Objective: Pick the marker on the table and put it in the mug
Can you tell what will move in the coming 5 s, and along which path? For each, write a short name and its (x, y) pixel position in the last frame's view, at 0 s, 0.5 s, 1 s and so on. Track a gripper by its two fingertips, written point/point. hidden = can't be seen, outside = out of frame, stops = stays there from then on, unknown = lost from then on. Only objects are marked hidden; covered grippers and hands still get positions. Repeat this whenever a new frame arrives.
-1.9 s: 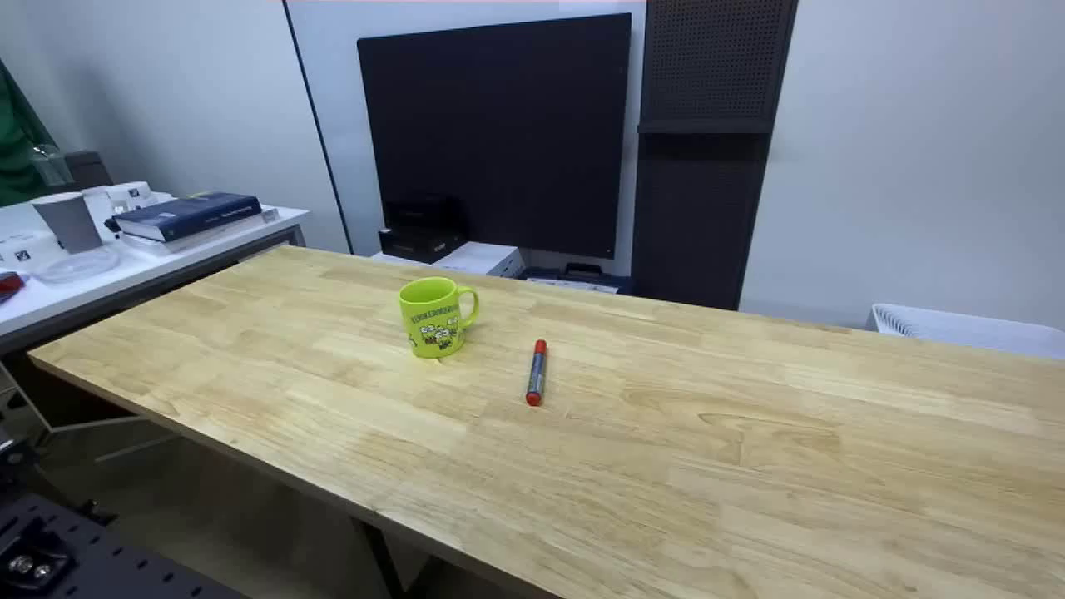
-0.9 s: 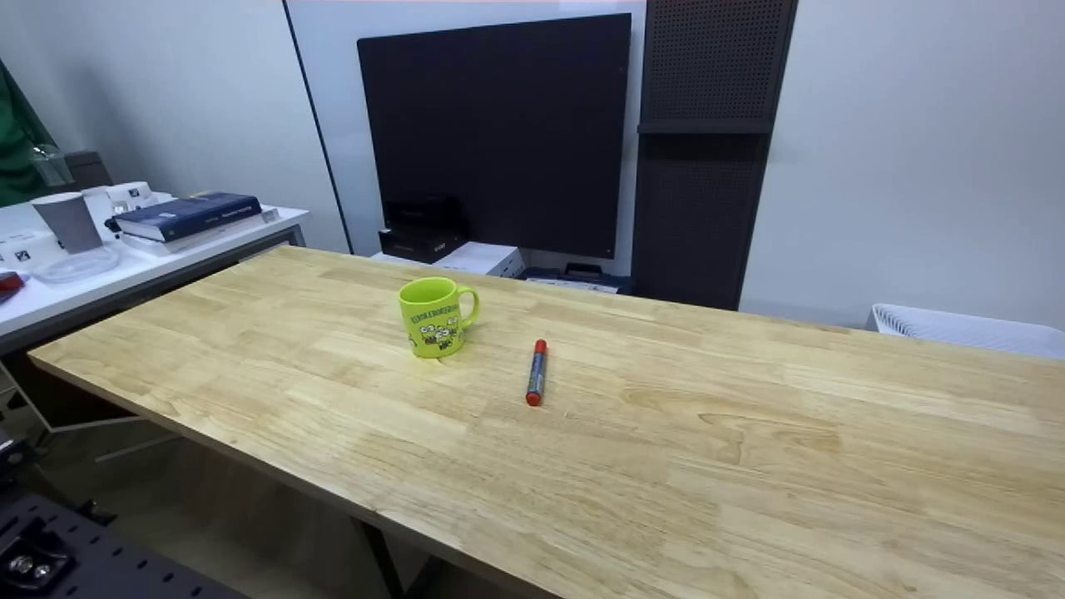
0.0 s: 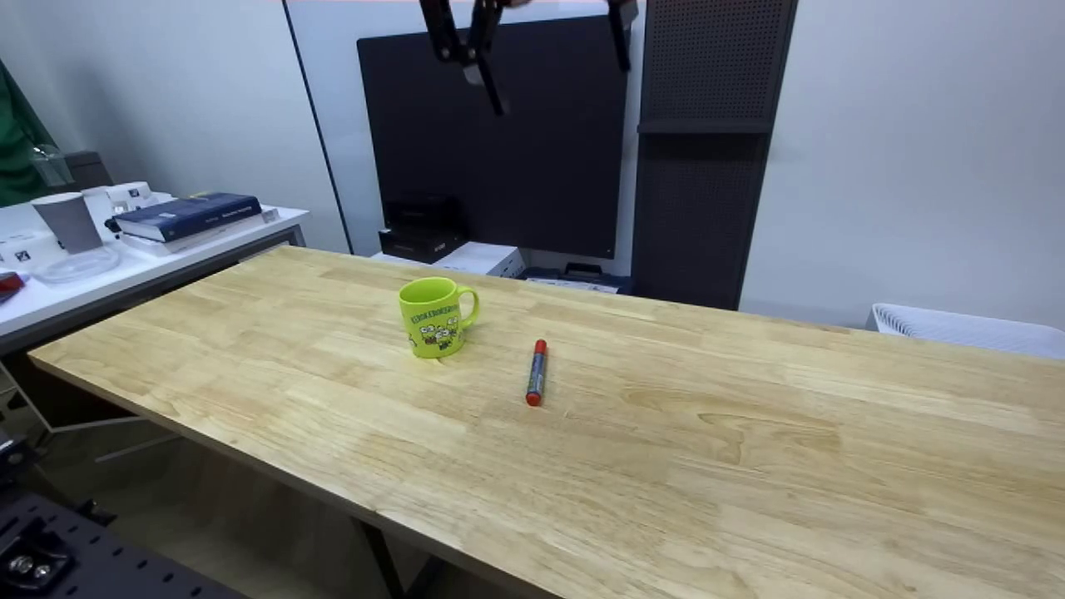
gripper: (625, 66)/(512, 107) (609, 185)/(518, 203) (607, 192)/(518, 210) (564, 269)/(490, 271) (571, 334)/(501, 330) (575, 352)/(509, 351) (568, 353)/(504, 352) (553, 355)/(493, 355) (555, 359)/(509, 358) (544, 363)/(530, 363) (550, 360)/(550, 360)

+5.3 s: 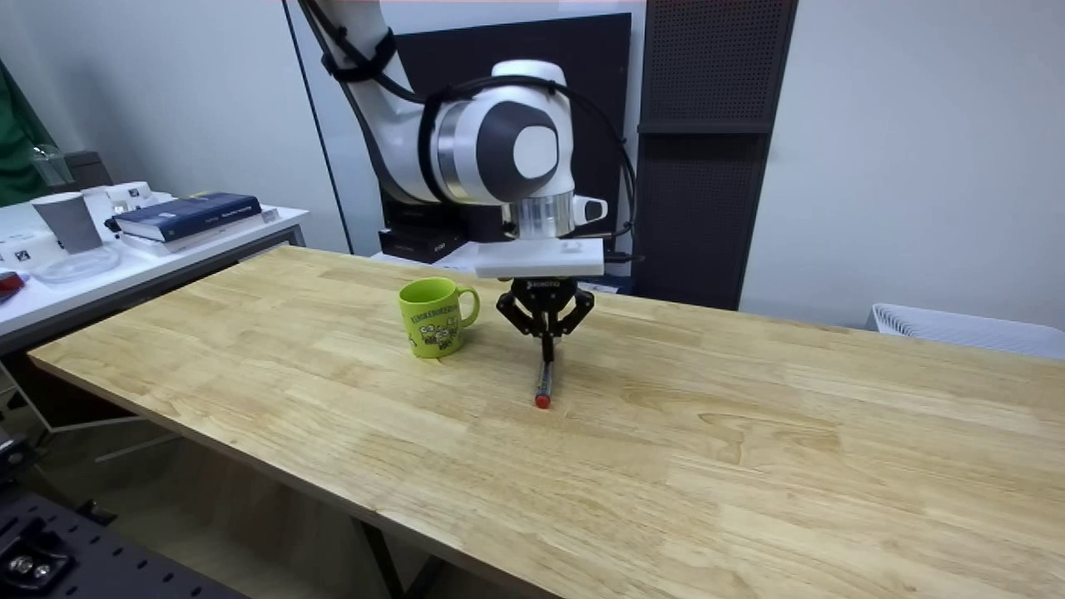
marker with red cap: (546, 374) (545, 374) (543, 374) (542, 374) (540, 372) (534, 366) (478, 287) (420, 250) (411, 263) (418, 284) (422, 298)
gripper: (550, 359)/(550, 359) (564, 355)/(535, 355) (576, 352)/(516, 352) (568, 369)/(516, 368) (552, 377)/(532, 377) (544, 374)/(530, 373) (496, 295)/(479, 296) (420, 244)/(404, 246) (418, 266)/(403, 267) (426, 287)/(412, 287) (430, 292)/(406, 292)

